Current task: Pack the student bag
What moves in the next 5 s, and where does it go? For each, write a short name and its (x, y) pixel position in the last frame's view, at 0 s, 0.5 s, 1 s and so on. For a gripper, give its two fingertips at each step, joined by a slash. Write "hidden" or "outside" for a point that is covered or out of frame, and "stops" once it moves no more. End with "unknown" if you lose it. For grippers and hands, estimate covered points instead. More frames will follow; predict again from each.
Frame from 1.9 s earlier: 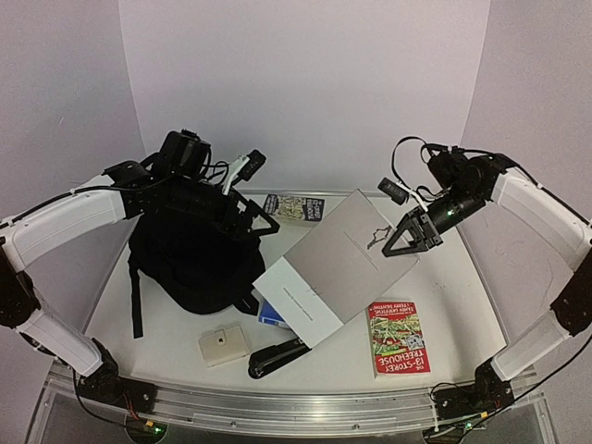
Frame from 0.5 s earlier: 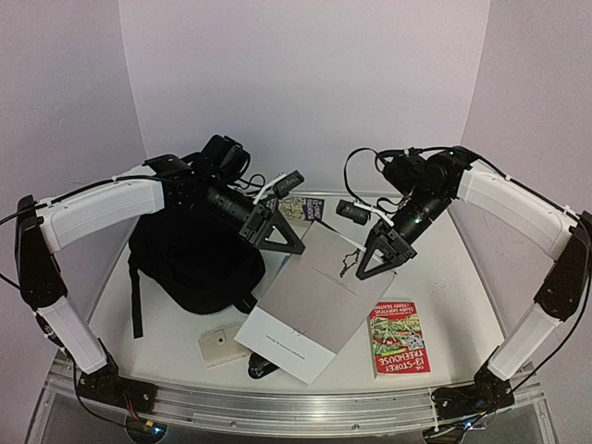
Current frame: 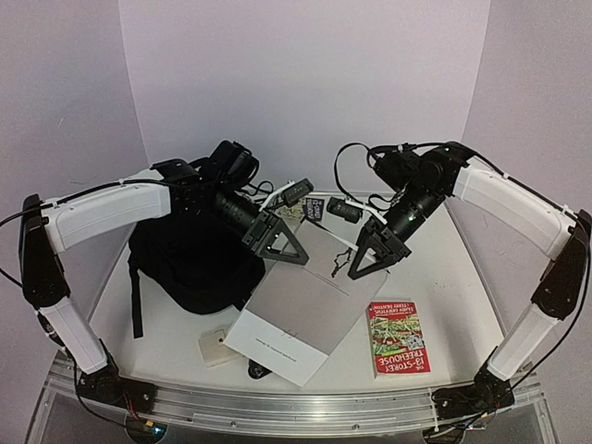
grey and white book: (308, 300) (305, 295) (267, 189) (236, 127) (242, 121) (253, 122) (259, 137) (298, 161) (325, 178) (327, 180) (329, 182)
black backpack: (196, 254) (196, 254) (196, 254) (196, 254) (196, 254) (196, 254) (196, 254) (196, 254) (195, 253) (190, 249) (186, 245)
left gripper: (308, 259)/(303, 264) (306, 257)/(303, 261) (246, 154)/(242, 160) (202, 110)/(204, 118) (204, 109)/(206, 117) (213, 113)/(214, 122) (227, 128)/(221, 143) (225, 195)/(209, 198) (225, 239)/(203, 236) (224, 241)/(208, 239) (223, 244)/(214, 243)
right gripper: (350, 275)/(354, 279) (344, 251)/(344, 238) (354, 176)/(368, 185) (324, 149)/(333, 172) (304, 137)/(315, 164) (289, 128)/(301, 156) (294, 145)/(300, 160) (332, 167)/(338, 180) (357, 183)/(364, 195) (359, 185)/(365, 196) (361, 186)/(366, 198)

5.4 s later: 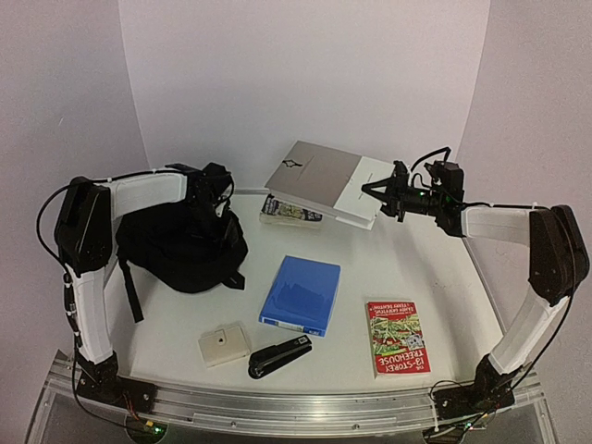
grey and white book: (330, 183) (327, 187) (289, 223) (256, 237) (235, 224) (214, 231) (206, 241) (208, 244) (210, 247) (213, 250) (215, 252)
black backpack: (182, 241) (194, 237) (200, 235) (203, 235) (209, 234) (211, 242) (215, 252) (216, 253) stops
left gripper: (223, 245)/(217, 245) (220, 198)/(215, 199) (221, 180)/(216, 181) (223, 174)/(219, 177) (226, 170)/(222, 173) (235, 180)/(231, 183) (236, 181)/(232, 185) (225, 190)/(221, 193) (212, 200)/(208, 202) (201, 209)/(197, 211) (208, 220)/(201, 221)
right gripper: (362, 188)/(367, 199) (358, 190)/(364, 202) (321, 221)/(328, 233) (286, 232)/(294, 243) (262, 218)/(270, 229) (251, 220)/(257, 231) (250, 233)/(256, 247) (265, 222)/(276, 236) (283, 209)/(299, 223) (303, 197)/(324, 212) (321, 207)/(338, 218)

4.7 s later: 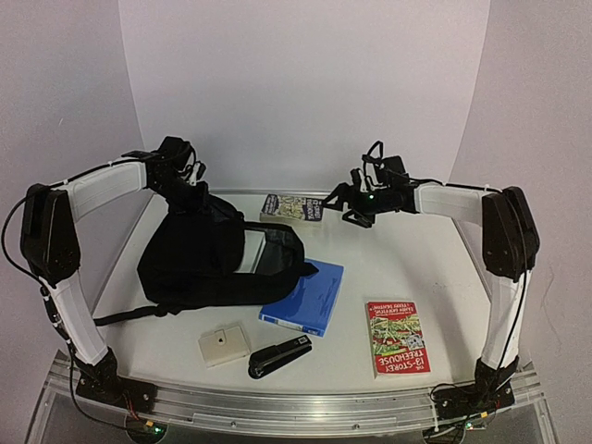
purple paperback book: (292, 209) (292, 209) (292, 209) (292, 210) (306, 217) (328, 229) (354, 243) (356, 247) stops
left gripper: (204, 211)/(199, 213) (210, 224)/(203, 225) (213, 230)/(204, 231) (213, 230)/(204, 231) (213, 229)/(203, 230) (225, 209)/(213, 211) (244, 176)/(229, 179) (303, 208)/(289, 212) (331, 232)/(317, 234) (315, 214)/(302, 216) (320, 213)/(307, 214)
right gripper: (321, 204)/(342, 217) (321, 208)/(337, 219) (318, 215)/(329, 224) (315, 218)/(324, 225) (333, 224)/(340, 228) (359, 234)/(365, 239) (387, 248)/(393, 253) (388, 253)/(394, 258) stops

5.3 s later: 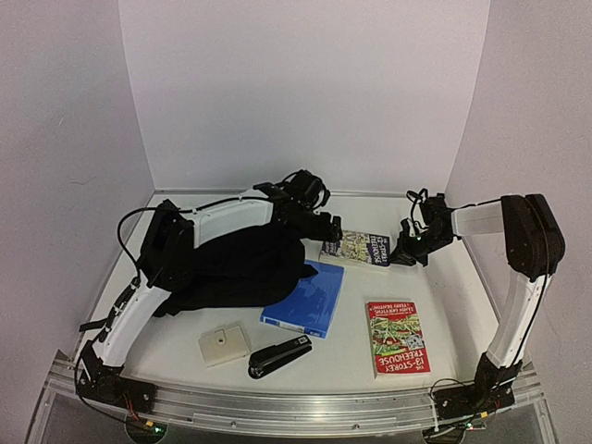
purple paperback book: (355, 249) (354, 249) (352, 249) (352, 249) (353, 249) (354, 247) (353, 246) (353, 237) (354, 203) (361, 188) (361, 187)
left gripper: (340, 238)/(328, 240) (342, 243)/(330, 245) (346, 248)/(332, 252) (334, 244)/(324, 245) (331, 244)/(323, 248) (339, 234)/(333, 240) (330, 239)/(325, 245) (332, 225)/(327, 231) (335, 187)/(330, 192) (334, 171)/(329, 177) (322, 169)/(315, 177)
right gripper: (388, 258)/(394, 263) (387, 258)/(393, 263) (385, 258)/(391, 263) (385, 258)/(391, 263) (385, 258)/(391, 263) (385, 258)/(391, 263) (380, 256)/(389, 263) (376, 232)/(392, 245) (386, 202)/(398, 214) (386, 190)/(395, 200) (382, 186)/(388, 193)

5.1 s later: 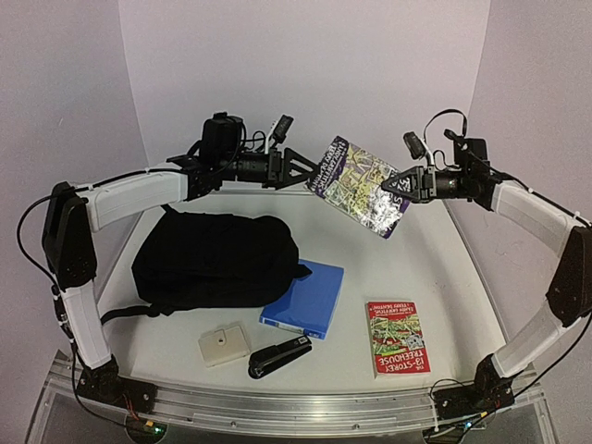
purple paperback book: (361, 187) (346, 202) (337, 197) (329, 189) (320, 182) (319, 185) (339, 186) (347, 192) (352, 198) (346, 204) (322, 223)
left gripper: (321, 168)/(314, 177) (305, 186)/(297, 191) (301, 184)/(294, 189) (298, 180)/(292, 186) (295, 177)/(290, 183) (295, 180)/(290, 185) (282, 201)/(274, 206) (276, 236)/(265, 236) (272, 265)/(260, 262) (256, 228)/(249, 231) (239, 202)/(234, 207)
right gripper: (381, 185)/(388, 191) (367, 198)/(374, 204) (361, 197)/(368, 203) (356, 195)/(362, 201) (350, 193)/(357, 199) (346, 193)/(353, 200) (362, 192)/(368, 199) (370, 196)/(375, 204) (375, 201)/(380, 208) (368, 207)/(373, 215) (342, 224)/(348, 232)

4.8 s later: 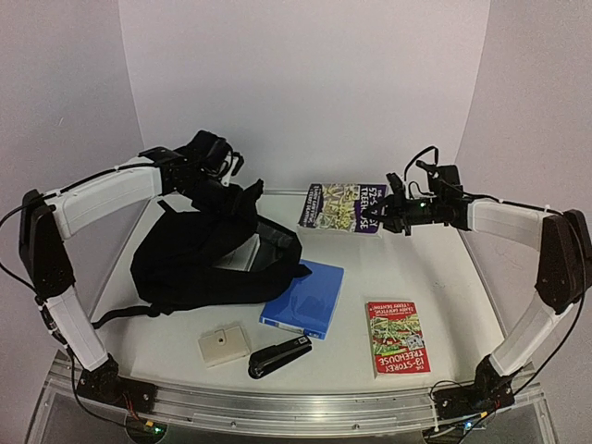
purple paperback book: (342, 209) (298, 232) (263, 238) (241, 241) (248, 240) (243, 239) (228, 238) (218, 237) hidden hidden hidden
left gripper: (245, 203)/(240, 209) (236, 201)/(232, 206) (238, 201)/(233, 207) (239, 202)/(234, 207) (240, 202)/(235, 207) (240, 202)/(235, 207) (241, 204)/(237, 210) (241, 205)/(237, 211) (253, 223)/(248, 228) (274, 260)/(259, 266) (314, 306)/(296, 310)
right gripper: (363, 212)/(368, 219) (318, 232)/(324, 240) (281, 237)/(288, 245) (260, 238)/(272, 253) (270, 231)/(289, 243) (266, 232)/(284, 243) (257, 226)/(269, 240) (247, 248)/(262, 255) (311, 222)/(327, 233) (337, 275)/(354, 280) (374, 278)/(380, 281)

